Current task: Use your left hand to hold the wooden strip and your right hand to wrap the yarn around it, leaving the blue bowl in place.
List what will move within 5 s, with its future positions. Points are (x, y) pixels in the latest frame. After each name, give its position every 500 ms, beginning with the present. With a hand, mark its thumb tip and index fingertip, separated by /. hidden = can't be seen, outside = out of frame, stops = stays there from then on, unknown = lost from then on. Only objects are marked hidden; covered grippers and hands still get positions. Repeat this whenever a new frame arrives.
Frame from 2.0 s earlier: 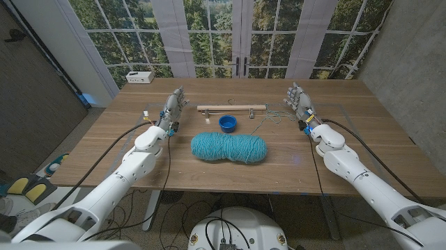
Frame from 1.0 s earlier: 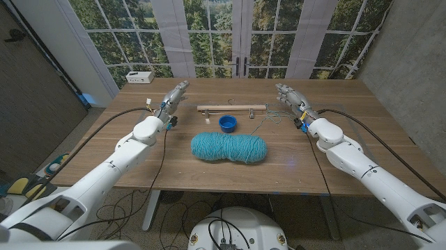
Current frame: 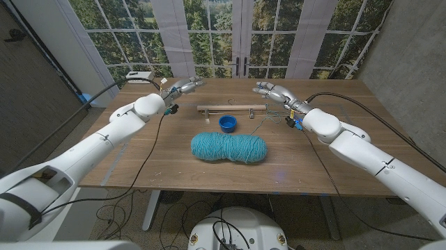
left robot hand: (202, 85)/(203, 78) (209, 86)/(206, 78) (208, 87)/(205, 78) (206, 90)/(205, 78) (204, 94)/(206, 81) (206, 98)/(208, 85) (208, 103)/(211, 90) (210, 107)/(213, 94) (213, 110)/(214, 97) (215, 113)/(216, 100) (214, 112)/(216, 101)
right robot hand: (257, 92)/(253, 89) (242, 93)/(245, 85) (237, 97)/(239, 87) (237, 99)/(238, 89) (236, 102)/(238, 92) (238, 104)/(240, 94) (240, 106)/(242, 97) (242, 108)/(244, 99) stops

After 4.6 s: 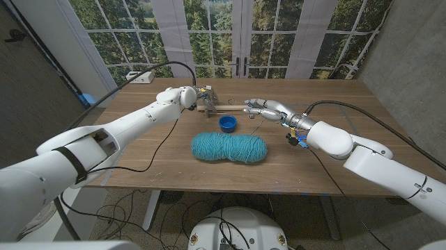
wooden clip hanger: (231, 109) (231, 109) (231, 108) (232, 111) (231, 113) (226, 106) (222, 100) (222, 97) (222, 93) stops
left robot hand: (215, 113)/(217, 101) (213, 112)/(216, 101) (212, 111)/(215, 102) (210, 111)/(215, 103) (209, 111)/(214, 102) (203, 106)/(209, 97) (200, 102)/(206, 92) (198, 97)/(204, 88) (197, 93)/(203, 84) stops
right robot hand: (243, 110)/(245, 101) (243, 110)/(245, 102) (243, 110)/(245, 102) (243, 109)/(245, 102) (242, 108)/(245, 101) (242, 109)/(245, 101) (242, 113)/(246, 103) (244, 123)/(246, 108) (245, 133)/(247, 113) (241, 141)/(245, 117) (238, 149)/(242, 120)

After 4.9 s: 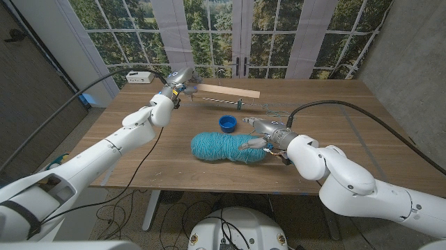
wooden clip hanger: (222, 92) (223, 92) (223, 92) (223, 93) (221, 95) (220, 93) (220, 86) (218, 81) (216, 82) stops
turquoise yarn skein: (229, 147) (229, 147) (229, 147) (229, 147) (230, 148) (233, 145) (239, 137) (244, 121) (252, 102) (263, 85) (268, 73)
left robot hand: (197, 90)/(202, 81) (197, 90)/(202, 81) (197, 90)/(203, 81) (198, 90)/(203, 81) (197, 90)/(203, 81) (198, 89)/(204, 80) (196, 87)/(203, 79) (192, 86)/(200, 77) (189, 85)/(198, 77) stops
right robot hand: (238, 148)/(242, 119) (238, 153)/(241, 124) (238, 158)/(241, 129) (239, 161)/(241, 133) (239, 159)/(243, 134) (242, 156)/(245, 131) (246, 147)/(250, 124) (252, 133)/(257, 111) (260, 118)/(267, 97) (270, 106)/(278, 84) (274, 95)/(283, 74)

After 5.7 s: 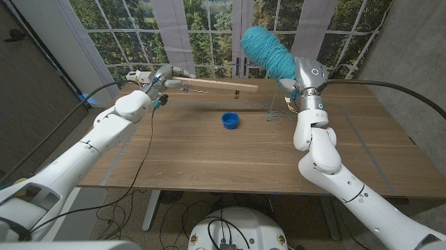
wooden clip hanger: (215, 85) (215, 92) (218, 92) (220, 90) (221, 86) (223, 83) (224, 80) (225, 78) (226, 76) stops
turquoise yarn skein: (272, 58) (267, 48) (259, 42) (249, 39) (237, 38) (225, 37) (222, 49) (224, 71) (227, 92) (240, 106) (254, 114)
left robot hand: (184, 83)/(195, 76) (185, 84)/(196, 78) (186, 86)/(198, 79) (188, 86)/(199, 80) (189, 85)/(200, 82) (191, 85)/(201, 83) (192, 84)/(202, 81) (194, 82)/(202, 76) (195, 80)/(203, 71) (196, 78)/(203, 69) (197, 75)/(203, 65)
right robot hand: (278, 81)/(289, 60) (272, 72)/(283, 50) (267, 67)/(276, 44) (259, 65)/(268, 39) (249, 65)/(258, 36) (240, 64)/(248, 33) (237, 74)/(243, 42) (239, 90)/(243, 61) (240, 106)/(242, 79) (250, 115)/(252, 90) (261, 121)/(263, 96)

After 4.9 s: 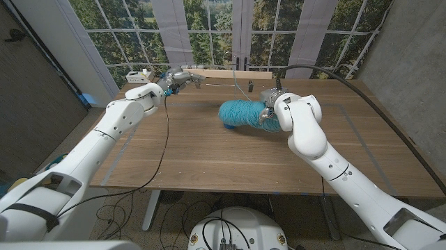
wooden clip hanger: (227, 75) (228, 66) (229, 58) (232, 57) (233, 57) (231, 59) (229, 62) (227, 64) stops
turquoise yarn skein: (253, 115) (259, 113) (265, 112) (272, 101) (277, 89) (277, 74) (271, 55) (262, 35) (252, 15) (250, 14) (248, 12)
left robot hand: (197, 77)/(203, 67) (196, 68)/(203, 58) (195, 60)/(202, 48) (198, 58)/(204, 47) (198, 59)/(205, 47) (196, 61)/(203, 50) (194, 64)/(202, 53) (193, 67)/(200, 56) stops
right robot hand: (260, 122)/(261, 97) (266, 120)/(269, 95) (271, 119)/(276, 94) (278, 110)/(285, 88) (282, 100)/(290, 79) (283, 87)/(291, 66) (279, 71)/(285, 48) (272, 53)/(274, 26) (265, 35)/(263, 5) (263, 30)/(264, 3) (260, 25)/(264, 1)

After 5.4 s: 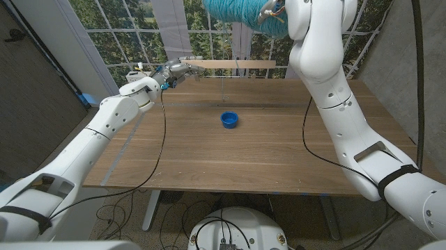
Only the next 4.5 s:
wooden clip hanger: (228, 65) (230, 63) (231, 60) (232, 57) (236, 53) (240, 49) (242, 47) (242, 47) (240, 47) (238, 49)
turquoise yarn skein: (247, 10) (254, 11) (256, 20) (263, 46) (276, 77) (290, 108) (295, 119) (298, 120) (300, 111) (298, 100)
left robot hand: (196, 68)/(202, 58) (198, 67)/(204, 57) (202, 64)/(208, 54) (205, 61)/(211, 51) (207, 58)/(213, 48) (209, 54)/(215, 44) (211, 52)/(217, 41) (210, 51)/(216, 41) (207, 52)/(213, 42) (205, 54)/(210, 43)
right robot hand: (259, 22)/(264, 0) (263, 23)/(275, 0) (265, 36)/(281, 5) (272, 64)/(289, 25) (283, 91)/(300, 59) (293, 119)/(311, 92) (297, 128)/(315, 105) (299, 127)/(317, 108) (301, 114)/(317, 100) (297, 105)/(312, 92)

